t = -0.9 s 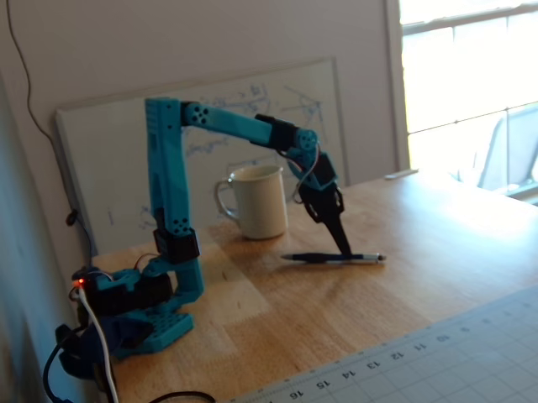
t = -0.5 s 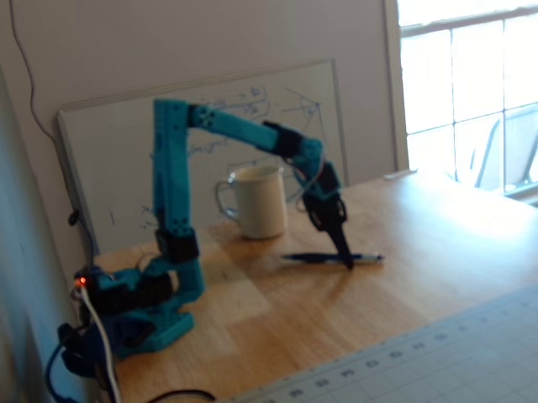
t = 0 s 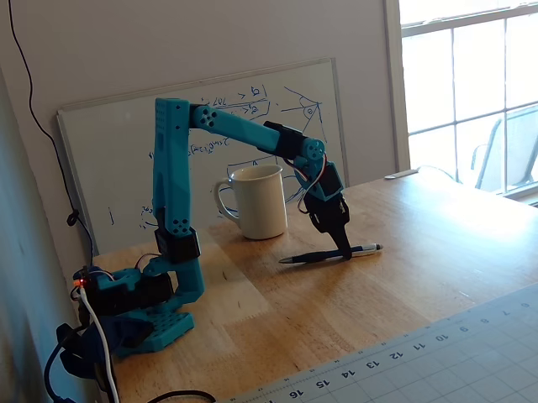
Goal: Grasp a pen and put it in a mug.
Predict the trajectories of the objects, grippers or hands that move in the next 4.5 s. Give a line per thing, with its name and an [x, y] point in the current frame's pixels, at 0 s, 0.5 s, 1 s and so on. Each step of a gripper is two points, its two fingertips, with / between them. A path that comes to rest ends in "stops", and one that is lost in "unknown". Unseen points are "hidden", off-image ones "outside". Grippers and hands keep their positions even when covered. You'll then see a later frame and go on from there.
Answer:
black and silver pen: [331, 254] [343, 223] [332, 148] [289, 104] [261, 124] [260, 168] [262, 188] stops
black robot gripper: [349, 259]/[347, 253] [360, 225]/[357, 220] [347, 144]/[343, 139] [300, 95]/[295, 92] [272, 111]/[265, 108] [272, 136]/[262, 132] [277, 137]/[269, 135] [266, 178]/[267, 175] [257, 237]/[262, 231] [260, 263]/[264, 256]

